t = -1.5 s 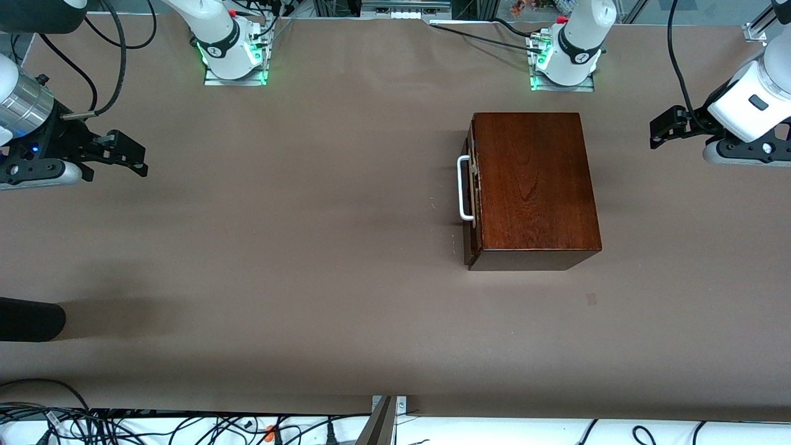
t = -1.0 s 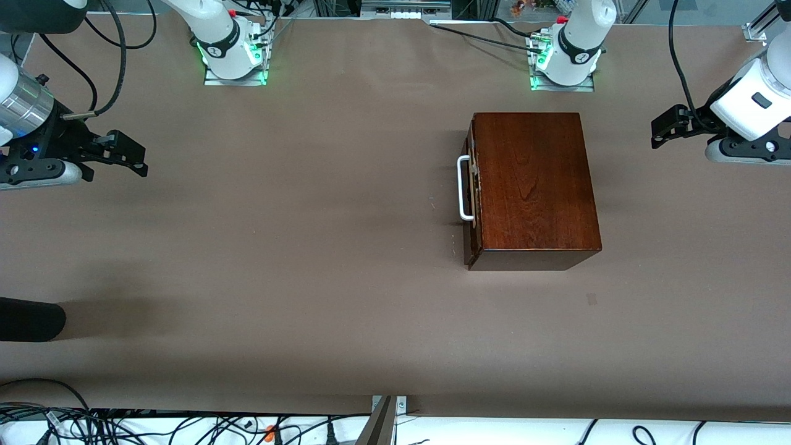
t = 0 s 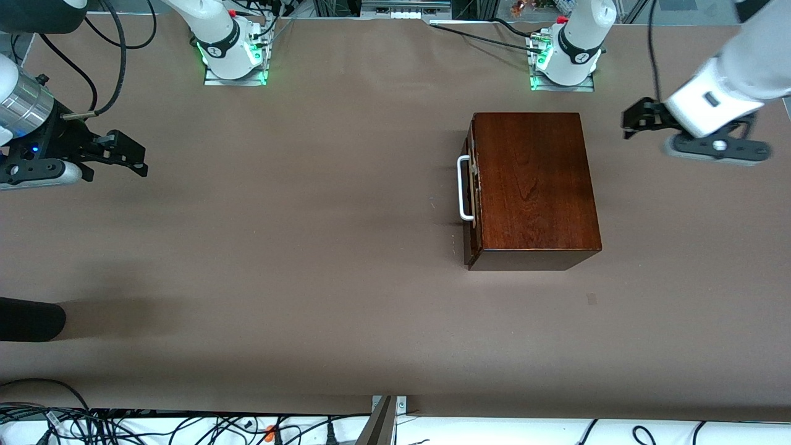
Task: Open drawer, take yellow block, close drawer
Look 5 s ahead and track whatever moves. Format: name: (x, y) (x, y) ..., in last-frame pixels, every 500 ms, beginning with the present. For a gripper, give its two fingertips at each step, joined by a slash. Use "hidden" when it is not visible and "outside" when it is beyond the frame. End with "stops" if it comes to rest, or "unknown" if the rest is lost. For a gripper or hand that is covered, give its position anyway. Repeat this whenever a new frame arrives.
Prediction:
wooden drawer with white handle: (517, 189) (517, 189) (517, 189) (517, 189) (517, 189) (517, 189) (517, 189) (517, 189) (508, 189) (494, 189) (488, 189)
yellow block: hidden hidden hidden hidden hidden hidden hidden hidden (480, 171) (468, 171) (463, 171)
robot's left gripper: (629, 134)/(680, 140) (539, 143)/(586, 150) (450, 164)/(491, 169) (425, 166)/(461, 169) (432, 170)/(467, 173) (432, 174)/(466, 177) (431, 175)/(465, 178) (428, 179)/(461, 181) (420, 182)/(454, 181) (403, 180)/(437, 181) (398, 180)/(432, 181)

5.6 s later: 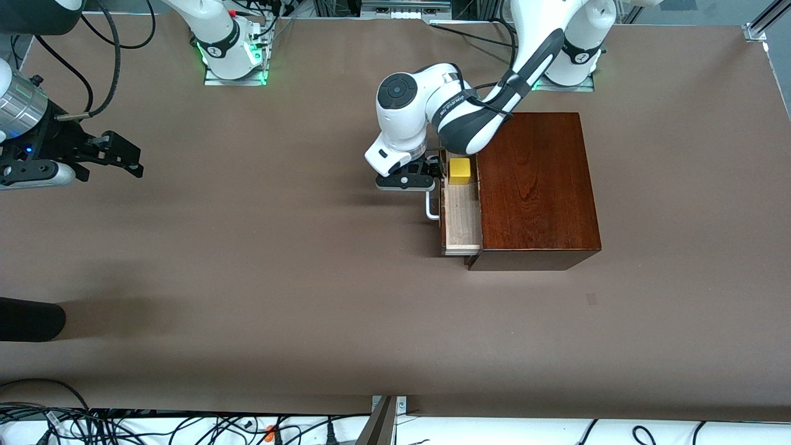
robot's left gripper: (394, 180)/(428, 181) (393, 180)/(427, 180) (387, 179)/(421, 180) (387, 175)/(423, 177) (436, 163)/(478, 162) (518, 160)/(567, 163) (611, 165)/(661, 177) (649, 168)/(700, 175) (649, 162)/(699, 166) stops
robot's right gripper: (89, 176)/(139, 173) (89, 176)/(138, 173) (86, 176)/(135, 174) (83, 177)/(132, 174) (88, 178)/(137, 175) (194, 187)/(236, 166) (324, 177)/(353, 145) (400, 180)/(417, 147) (434, 191)/(442, 161) (442, 191)/(445, 161) (449, 186)/(450, 157)

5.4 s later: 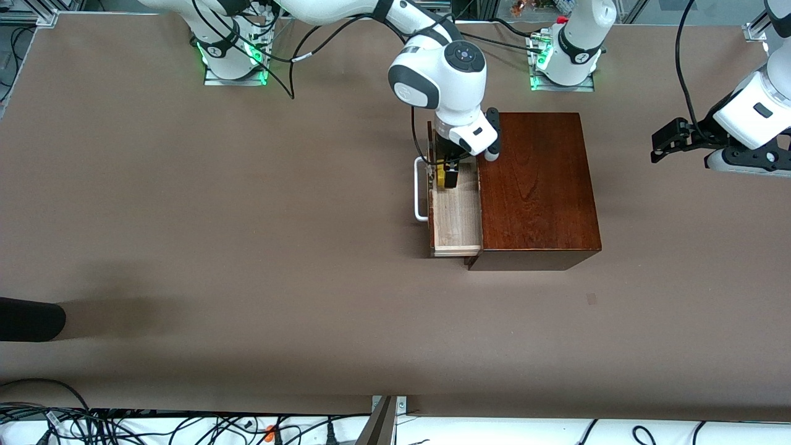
wooden drawer with white handle: (472, 189) (472, 189) (472, 189) (472, 189) (472, 189) (472, 189) (472, 189) (472, 189) (472, 189) (480, 189) (501, 189)
yellow block: (447, 174) (447, 176) (447, 178) (413, 190) (360, 208) (298, 226) (223, 244) (187, 250) (203, 249) (218, 253) (220, 253)
robot's left gripper: (654, 158)/(704, 163) (654, 157)/(703, 162) (653, 156)/(703, 161) (653, 156)/(702, 161) (620, 138)/(668, 148) (531, 114)/(568, 141) (444, 131)/(461, 168) (403, 153)/(404, 187) (406, 164)/(403, 196) (413, 167)/(409, 198) (439, 171)/(438, 204)
robot's right gripper: (449, 187)/(449, 157) (448, 189)/(448, 161) (448, 187)/(448, 170) (450, 174)/(454, 156) (390, 181)/(406, 161) (255, 246)/(281, 230) (170, 258)/(196, 249) (177, 253)/(198, 249) (191, 248)/(210, 248) (209, 254)/(228, 254) (180, 248)/(215, 247)

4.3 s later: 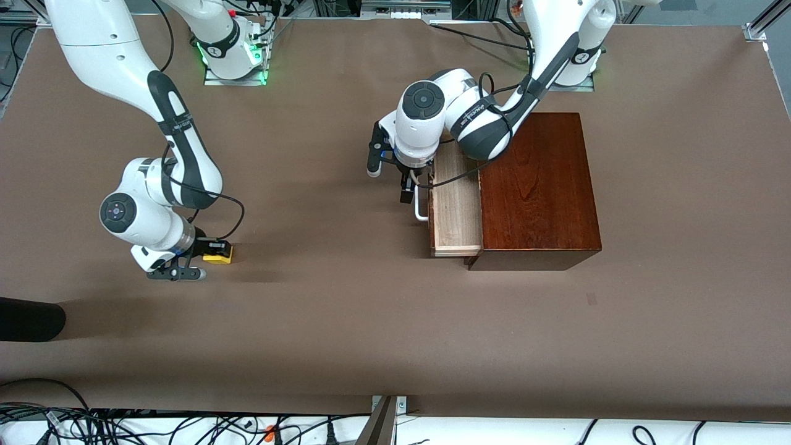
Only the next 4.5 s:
wooden drawer with white handle: (472, 189) (492, 189) (513, 189) stops
robot's left gripper: (410, 166)/(406, 198) (429, 167)/(426, 200) (449, 177)/(449, 211) (452, 178)/(452, 212) (453, 178)/(453, 212) (476, 135)/(497, 170) (553, 148)/(594, 176) (646, 159)/(698, 171) (649, 157)/(702, 162) (628, 158)/(679, 164)
robot's right gripper: (207, 254)/(226, 254) (197, 255)/(228, 254) (140, 208)/(180, 205) (87, 172)/(135, 167) (75, 172)/(125, 167) (71, 171)/(122, 166) (79, 164)/(128, 156) (81, 163)/(130, 154) (85, 163)/(135, 153) (87, 165)/(137, 155)

